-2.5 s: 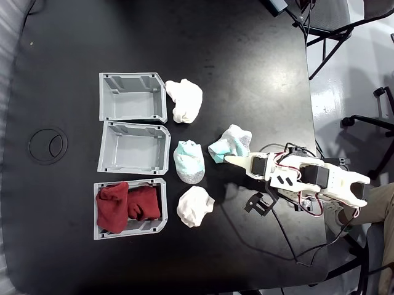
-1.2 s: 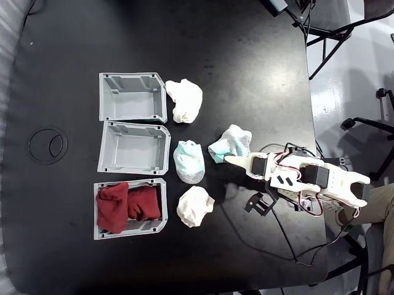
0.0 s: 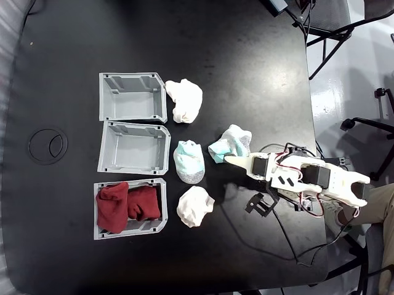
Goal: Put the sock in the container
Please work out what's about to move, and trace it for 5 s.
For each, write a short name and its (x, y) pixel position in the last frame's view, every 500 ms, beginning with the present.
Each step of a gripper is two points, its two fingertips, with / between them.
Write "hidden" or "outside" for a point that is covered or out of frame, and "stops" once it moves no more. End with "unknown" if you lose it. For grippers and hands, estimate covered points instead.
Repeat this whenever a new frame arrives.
white sock: (195, 206) (195, 206) (195, 206) (195, 206) (195, 206) (195, 206) (195, 206) (195, 206) (195, 206) (195, 206) (203, 201)
gripper: (224, 156)/(224, 156) (226, 181)/(226, 181) (231, 192)/(231, 192) (225, 194)/(225, 194) (204, 193)/(204, 193) (196, 203)/(195, 203) (194, 209)/(194, 209) (194, 208)/(189, 214) (201, 206)/(182, 225) (199, 203)/(181, 220) (202, 202)/(196, 208)

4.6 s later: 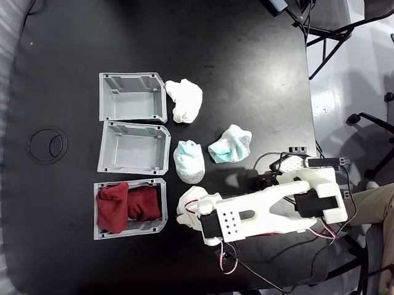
white sock: (195, 206) (205, 200) (201, 192) (184, 158) (170, 150) (157, 149) (144, 148) (142, 147) (144, 147) stops
gripper: (199, 203)/(182, 220) (202, 202)/(199, 205) (191, 201)/(189, 203) (179, 159)/(176, 160) (185, 134)/(182, 134) (170, 128)/(168, 129) (146, 146)/(144, 147) (132, 140)/(130, 141) (133, 138)/(129, 139) (144, 141)/(126, 146) (152, 149)/(143, 152)

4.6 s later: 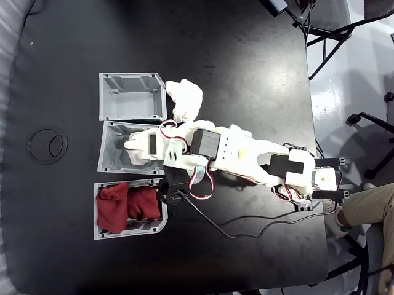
gripper: (145, 142)/(126, 146) (158, 156)/(155, 156) (184, 180)/(184, 180) (288, 188)/(288, 188) (313, 186)/(314, 186) (278, 181)/(278, 181) (236, 179)/(236, 179) (222, 178)/(222, 178) stops

